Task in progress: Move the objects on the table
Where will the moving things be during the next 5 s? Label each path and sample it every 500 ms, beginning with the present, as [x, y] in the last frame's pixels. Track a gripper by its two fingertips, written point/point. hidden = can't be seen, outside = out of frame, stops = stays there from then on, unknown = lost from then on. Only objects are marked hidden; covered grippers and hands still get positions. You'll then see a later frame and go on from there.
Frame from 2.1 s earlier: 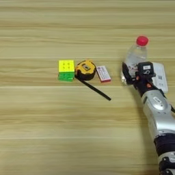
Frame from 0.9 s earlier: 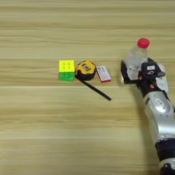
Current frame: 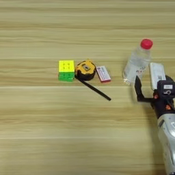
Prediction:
white rectangular case: [158, 77] [158, 77] [158, 77] [158, 78] [158, 77] [157, 79] [155, 84] [151, 94] [138, 99] [119, 100] [102, 100]
black robot gripper: [137, 76]/[166, 75] [142, 80]/[171, 82] [148, 81]/[174, 84] [147, 77]/[174, 80] [148, 76]/[170, 77] [149, 78]/[167, 78] [147, 84]/[164, 85] [144, 94]/[161, 95] [130, 101]/[147, 100] [113, 103]/[128, 101] [96, 104]/[111, 99]

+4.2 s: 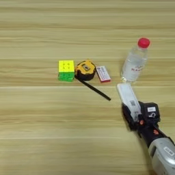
white rectangular case: [129, 101] [112, 100] [96, 99] [83, 100] [74, 98] [68, 98] [68, 99] stops
black robot gripper: [122, 103]/[139, 101] [106, 104]/[122, 100] [89, 104]/[105, 99] [77, 105]/[92, 99] [68, 102]/[83, 96] [63, 102]/[77, 95] [59, 104]/[78, 93] [73, 80]/[96, 68] [66, 73]/[87, 59] [61, 75]/[80, 62] [58, 75]/[76, 61]

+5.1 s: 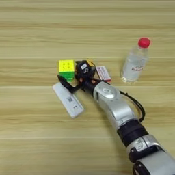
white rectangular case: [68, 100] [68, 100] [68, 100] [68, 100] [68, 100] [68, 100] [67, 99] [63, 101] [54, 104] [49, 106] [49, 106]
Rubik's cube: [66, 71] [65, 70] [63, 69] [67, 66] [75, 64] [85, 74] [84, 86] [82, 91] [72, 93] [68, 93] [72, 91]
black robot gripper: [57, 75]/[75, 61] [59, 74]/[74, 61] [60, 72]/[72, 62] [65, 71]/[77, 60] [73, 69]/[86, 58] [82, 81]/[96, 69] [81, 93]/[96, 81] [79, 97]/[93, 85] [69, 99]/[83, 87] [65, 99]/[81, 86] [70, 95]/[89, 82]

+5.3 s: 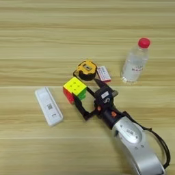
clear water bottle with red cap: [135, 62] [135, 62] [135, 62] [135, 62] [135, 62] [135, 62] [128, 68] [122, 74] [118, 77] [117, 78] [116, 80]
black robot gripper: [72, 93]/[94, 79] [90, 84]/[114, 75] [108, 75]/[133, 71] [122, 68]/[148, 67] [121, 64]/[146, 63] [121, 60]/[144, 59] [115, 65]/[137, 65] [110, 70]/[130, 70] [106, 73]/[126, 73] [105, 75]/[124, 75] [104, 77]/[122, 77]

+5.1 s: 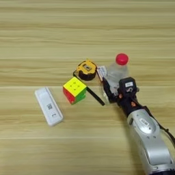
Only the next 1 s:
clear water bottle with red cap: [116, 80] [128, 70] [131, 60]
black robot gripper: [103, 77]/[122, 77] [116, 68]/[137, 68] [120, 59]/[139, 58]

